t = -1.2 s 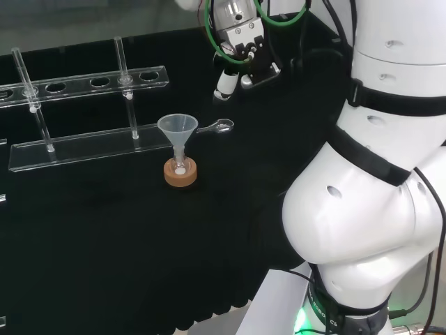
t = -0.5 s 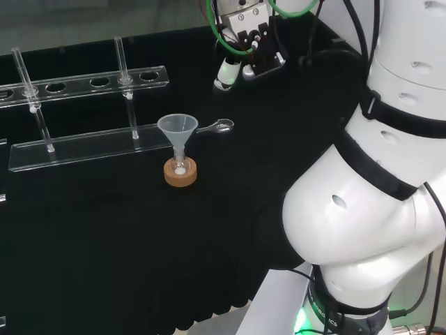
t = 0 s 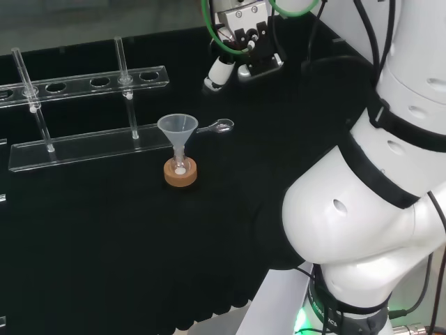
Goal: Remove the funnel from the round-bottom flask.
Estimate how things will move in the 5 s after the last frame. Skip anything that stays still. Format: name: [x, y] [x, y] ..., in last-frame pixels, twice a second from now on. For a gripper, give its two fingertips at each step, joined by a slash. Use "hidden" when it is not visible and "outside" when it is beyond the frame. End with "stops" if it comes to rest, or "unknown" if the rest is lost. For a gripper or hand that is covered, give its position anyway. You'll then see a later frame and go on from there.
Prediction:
translucent plastic funnel: [178, 131] [178, 131] [178, 131] [178, 131] [178, 131] [178, 131] [178, 131] [177, 129] [175, 125] [174, 118] [170, 109]
robot gripper: [208, 91]/[242, 73] [181, 109]/[222, 86] [167, 125]/[210, 98] [164, 134]/[206, 107] [163, 140]/[204, 113] [164, 144]/[202, 119] [169, 149]/[203, 121] [169, 146]/[201, 122] [169, 143]/[200, 122] [167, 136]/[198, 114] [164, 127]/[195, 105]

